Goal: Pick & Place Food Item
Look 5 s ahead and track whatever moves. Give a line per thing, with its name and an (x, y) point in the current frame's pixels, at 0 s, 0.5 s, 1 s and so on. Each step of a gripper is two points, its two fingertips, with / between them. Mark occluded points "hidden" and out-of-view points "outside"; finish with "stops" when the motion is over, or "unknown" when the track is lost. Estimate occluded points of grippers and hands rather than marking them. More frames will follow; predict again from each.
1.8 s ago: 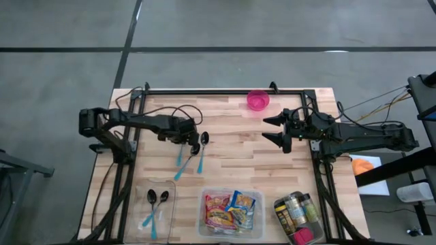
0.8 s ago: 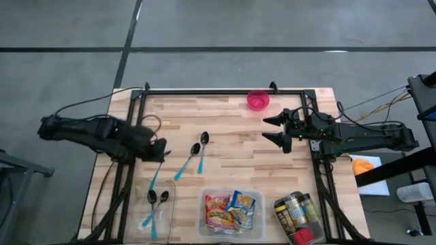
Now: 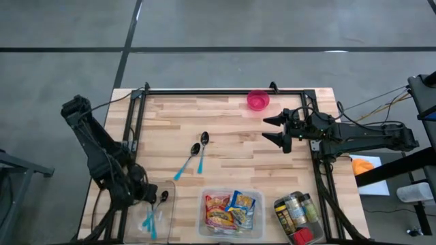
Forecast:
robot's left gripper: (148, 198)/(148, 198) (152, 198)/(152, 198) (152, 198)/(155, 199) (151, 198)/(157, 200) (162, 180)/(166, 182) (182, 153)/(186, 155) (191, 140)/(195, 140) (192, 138)/(198, 138) (198, 138)/(204, 139) (192, 154)/(198, 156) (181, 162)/(187, 165)

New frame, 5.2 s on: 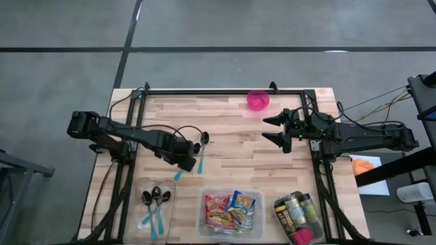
teal-handled spoon: (187, 161) (187, 161) (187, 161) (186, 161) (186, 160) (176, 168) (165, 178) (153, 188) (144, 208) (153, 211) (155, 214)
robot's left gripper: (179, 162)/(184, 165) (186, 153)/(191, 157) (187, 155)/(192, 159) (188, 156)/(189, 157) (189, 157)/(189, 157) (184, 153)/(184, 153) (173, 152)/(173, 152) (156, 183)/(156, 183) (147, 202)/(147, 202) (152, 202)/(153, 202) (155, 203)/(156, 203)

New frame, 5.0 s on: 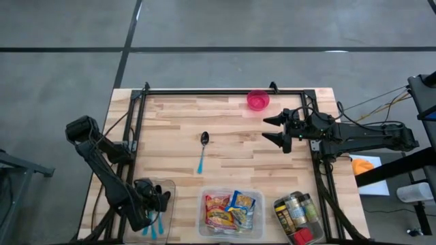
teal-handled spoon: (203, 152) (203, 152) (203, 152) (203, 152) (203, 152) (203, 152) (203, 152) (200, 153) (193, 153) (186, 154) (183, 154)
robot's left gripper: (155, 203)/(156, 203) (152, 203)/(159, 204) (149, 202)/(156, 202) (165, 165)/(169, 166) (183, 133)/(189, 134) (194, 140)/(200, 141) (202, 147)/(207, 149) (199, 149)/(205, 151) (186, 151)/(192, 153) (182, 150)/(188, 152) (180, 151)/(186, 152)

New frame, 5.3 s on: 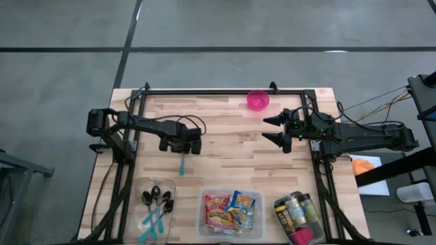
teal-handled spoon: (183, 154) (184, 150) (185, 147) (171, 163) (153, 184) (144, 201) (145, 209) (150, 214) (153, 218) stops
robot's left gripper: (182, 152)/(185, 152) (185, 152)/(185, 152) (188, 146)/(188, 146) (179, 140)/(179, 140) (161, 174)/(161, 174) (142, 201)/(142, 201) (147, 205)/(147, 205) (151, 207)/(151, 207) (152, 208)/(152, 208) (150, 208)/(155, 209) (150, 207)/(156, 208)

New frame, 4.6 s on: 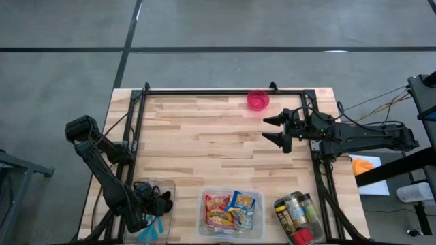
robot's left gripper: (150, 208)/(155, 209) (152, 204)/(157, 205) (167, 170)/(170, 172) (188, 134)/(188, 135) (190, 118)/(190, 118) (165, 120)/(165, 120) (164, 134)/(164, 134) (173, 141)/(173, 141) stops

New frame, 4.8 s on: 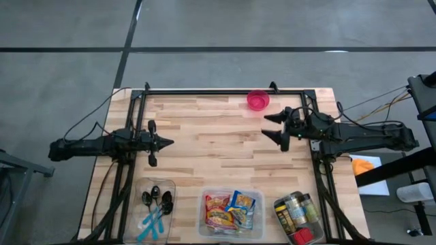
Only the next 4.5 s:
robot's right gripper: (261, 132)/(263, 119) (266, 131)/(269, 118) (280, 133)/(280, 121) (276, 138)/(277, 126) (274, 141)/(275, 129) stops

